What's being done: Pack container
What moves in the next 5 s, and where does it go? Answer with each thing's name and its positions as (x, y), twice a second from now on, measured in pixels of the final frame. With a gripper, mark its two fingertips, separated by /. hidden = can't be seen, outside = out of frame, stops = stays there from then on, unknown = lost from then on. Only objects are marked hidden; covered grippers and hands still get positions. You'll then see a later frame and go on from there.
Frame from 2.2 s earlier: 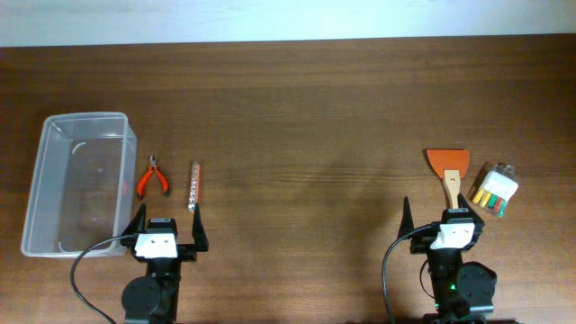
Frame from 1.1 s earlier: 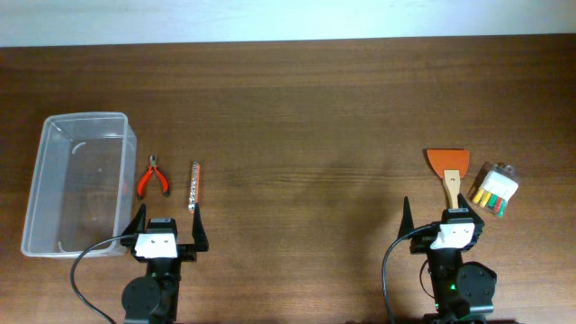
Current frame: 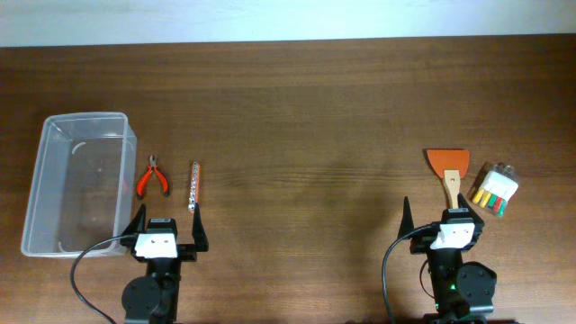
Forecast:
robot's left gripper: (145, 206)/(194, 206) (145, 206)/(194, 206) (145, 211)/(194, 211) (122, 218)/(174, 204) (143, 217)/(190, 203) (80, 255)/(114, 209) (55, 279)/(66, 225) (66, 276)/(79, 229) (71, 278)/(82, 233) (70, 271)/(77, 237) (76, 272)/(83, 242)
robot's right gripper: (408, 198)/(457, 196) (408, 198)/(457, 196) (401, 199)/(446, 198) (401, 211)/(446, 211) (395, 192)/(441, 192) (380, 200)/(424, 193) (370, 204)/(413, 194) stops

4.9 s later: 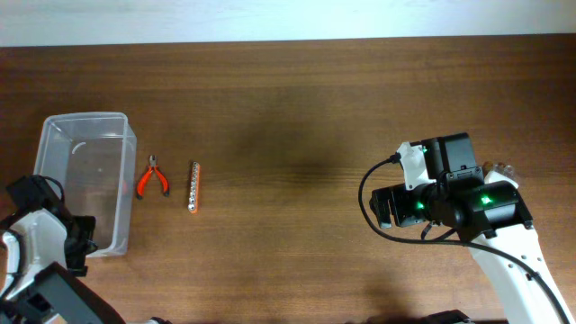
clear plastic container: (80, 184) (80, 184) (80, 184) (88, 179) (142, 157) (196, 135) (248, 124) (290, 162) (297, 174) stops
robot's left gripper: (74, 272)/(81, 240) (77, 272)/(83, 243) (79, 264)/(83, 249) (84, 255)/(85, 252) (88, 247)/(88, 246) (83, 213)/(83, 212) (191, 153)/(192, 153) (227, 175)/(228, 175) (223, 184)/(231, 184) (221, 186)/(231, 185) (192, 157)/(231, 157)
robot's right gripper: (372, 205)/(415, 194) (372, 206)/(415, 195) (372, 206)/(415, 195) (373, 206)/(416, 195) (374, 206)/(417, 195) (376, 198)/(421, 187) (427, 172)/(484, 177) (447, 188)/(505, 200) stops

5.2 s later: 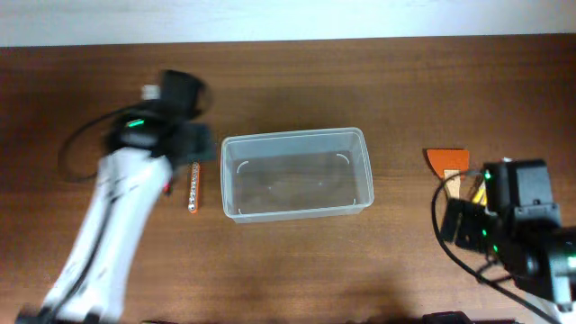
orange scraper with wooden handle: (449, 183) (449, 183) (449, 183) (449, 183) (449, 183) (449, 183) (449, 182) (446, 181) (445, 181) (444, 168) (398, 143)
robot's left gripper: (154, 154)/(199, 145) (73, 189)/(119, 157) (80, 192)/(125, 162) (79, 185)/(123, 154) (79, 185)/(123, 154) (79, 186)/(123, 155) (80, 190)/(124, 159) stops
robot's right gripper: (453, 217)/(513, 233) (476, 203)/(534, 230) (475, 169)/(526, 185) (440, 185)/(484, 196) (427, 194)/(468, 203) (425, 201)/(466, 209) (430, 201)/(454, 205) (438, 202)/(447, 203) (442, 202)/(446, 202) (440, 200)/(444, 201) (419, 143)/(423, 142)

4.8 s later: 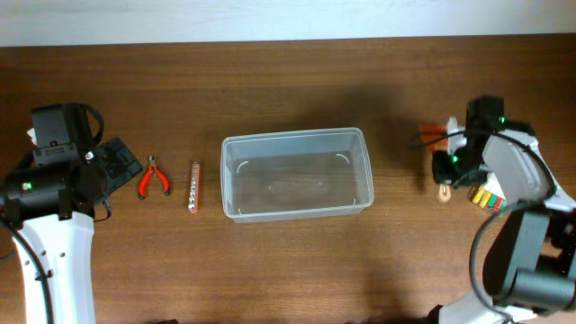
orange scraper with wooden handle: (443, 159) (347, 125) (303, 149) (299, 161) (299, 171) (298, 178) stops
robot's right gripper: (438, 179)/(442, 179) (364, 149)/(367, 146) (328, 173)/(329, 170) (319, 179)/(321, 176) (318, 187)/(321, 180) (316, 189)/(326, 169) (427, 73)/(482, 68) (520, 116)/(564, 142) (495, 156)/(532, 183) (479, 172)/(514, 197) (475, 175)/(509, 201)

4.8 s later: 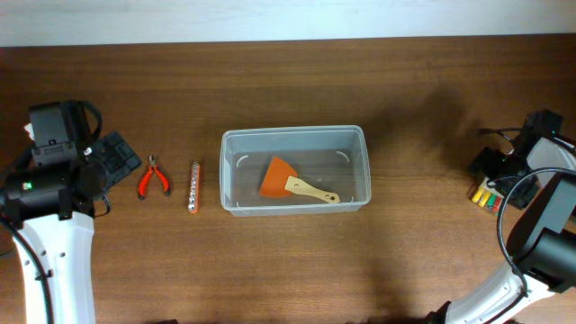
pack of multicolored screwdrivers: (495, 189) (495, 189) (494, 188) (495, 188) (495, 188) (494, 185) (492, 157) hidden hidden (301, 169) (302, 169)
robot's right gripper: (474, 174)/(508, 199) (476, 177)/(509, 203) (479, 180)/(506, 201) (484, 183)/(502, 197) (488, 185)/(501, 195) (486, 182)/(499, 193) (468, 129)/(487, 136) (336, 119)/(347, 100) (299, 167)/(302, 149) (300, 179)/(303, 162) (297, 188)/(305, 153)

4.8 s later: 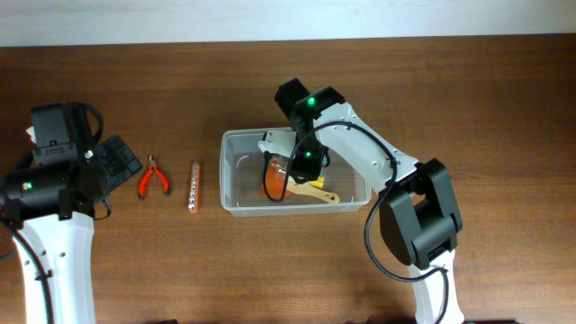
orange rail of metal sockets: (193, 186) (193, 186) (193, 186) (193, 186) (193, 186) (193, 186) (193, 186) (195, 186) (196, 186) (194, 162) (237, 132)
robot's left gripper: (80, 190)/(125, 159) (80, 190)/(125, 160) (114, 176)/(165, 163) (157, 168)/(202, 162) (177, 184)/(216, 181) (179, 186)/(218, 183) (181, 188)/(216, 186) (192, 190)/(205, 190) (196, 191)/(201, 190) (194, 185)/(200, 185) (211, 106)/(217, 107)
robot's right gripper: (299, 179)/(303, 162) (300, 176)/(310, 138) (459, 87)/(516, 77) (501, 105)/(552, 119) (488, 106)/(536, 119) stops

